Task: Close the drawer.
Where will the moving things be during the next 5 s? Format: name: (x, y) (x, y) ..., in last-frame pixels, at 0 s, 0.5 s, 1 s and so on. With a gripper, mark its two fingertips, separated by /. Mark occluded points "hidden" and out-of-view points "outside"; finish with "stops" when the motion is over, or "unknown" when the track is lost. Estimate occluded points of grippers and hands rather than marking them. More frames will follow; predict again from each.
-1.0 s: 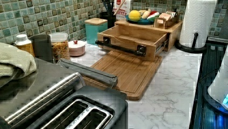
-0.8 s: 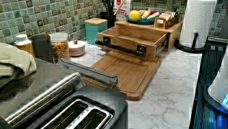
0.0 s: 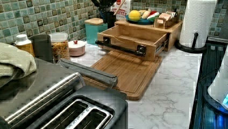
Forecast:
wooden drawer with black handle: (131, 41) (131, 41) (131, 41) (131, 41) (131, 41) (132, 41) (135, 39) (141, 36) (146, 33) stops
black robot gripper: (105, 24)/(107, 23) (109, 38)/(111, 37) (110, 50)/(112, 49) (114, 54)/(116, 53) (117, 56)/(118, 55) (118, 53)/(119, 52) (122, 50)/(124, 49) (130, 45)/(131, 44) (137, 41)/(138, 40) stops

